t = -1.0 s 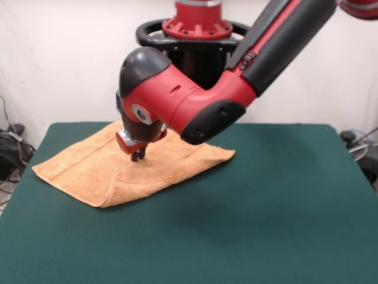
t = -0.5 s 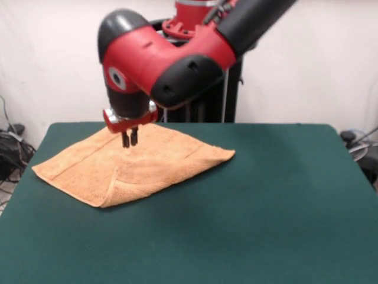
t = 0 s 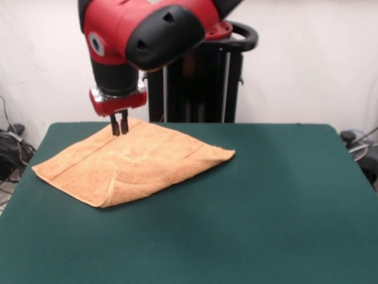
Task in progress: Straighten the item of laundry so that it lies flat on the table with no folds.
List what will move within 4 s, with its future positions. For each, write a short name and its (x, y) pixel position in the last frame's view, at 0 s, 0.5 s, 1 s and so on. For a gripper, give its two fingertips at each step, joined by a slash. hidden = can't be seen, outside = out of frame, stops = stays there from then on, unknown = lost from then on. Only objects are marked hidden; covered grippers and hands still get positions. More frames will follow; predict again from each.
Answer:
gripper: (120, 133)/(120, 133) (102, 135)/(102, 135) (90, 140)/(90, 140) (98, 149)/(98, 149) (103, 164)/(103, 164) (104, 165)/(104, 165) (106, 168)/(106, 168) (111, 176)/(111, 176) (108, 178)/(108, 178)

